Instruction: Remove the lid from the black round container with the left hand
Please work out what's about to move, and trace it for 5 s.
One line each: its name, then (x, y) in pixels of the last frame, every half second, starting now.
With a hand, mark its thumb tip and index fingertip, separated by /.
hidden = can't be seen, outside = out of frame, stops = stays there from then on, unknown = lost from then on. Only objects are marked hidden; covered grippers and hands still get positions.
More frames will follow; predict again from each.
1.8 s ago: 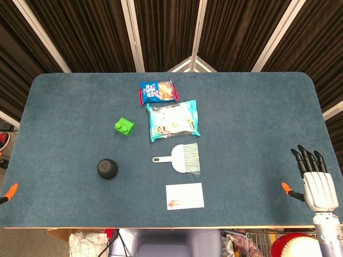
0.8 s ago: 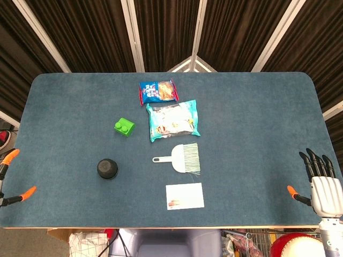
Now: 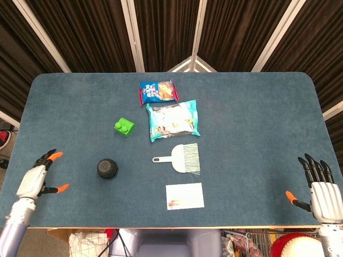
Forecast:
right robot hand: (286, 192)/(299, 157) (286, 186)/(297, 152) (287, 185)/(300, 151) (288, 185)/(300, 151) (285, 185)/(297, 151) (284, 185)/(295, 152) stops

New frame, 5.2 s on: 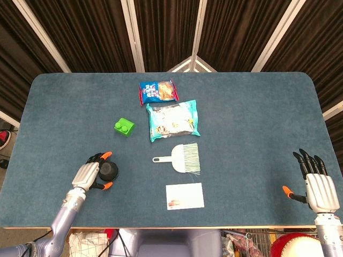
black dome-shaped lid: (108, 171) (108, 171) (107, 170) (106, 167) (83, 146) (101, 160) (89, 142) (113, 154) (105, 153) (107, 159) (114, 162)
black round container base with dice: (109, 171) (109, 172) (108, 171) (107, 168) (86, 146) (102, 160) (92, 142) (115, 155) (107, 154) (108, 160) (115, 163)
robot's left hand: (111, 165) (109, 168) (107, 167) (105, 164) (81, 144) (99, 156) (87, 140) (111, 151) (103, 150) (106, 155) (112, 158)

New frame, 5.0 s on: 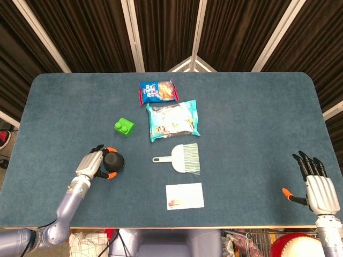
black dome-shaped lid: (114, 162) (114, 163) (114, 162) (115, 161) (115, 156) (125, 153) (135, 155) stops
robot's left hand: (112, 157) (112, 154) (112, 155) (112, 156) (110, 152) (121, 148) (132, 149) (140, 153) (130, 150) (28, 161) outside

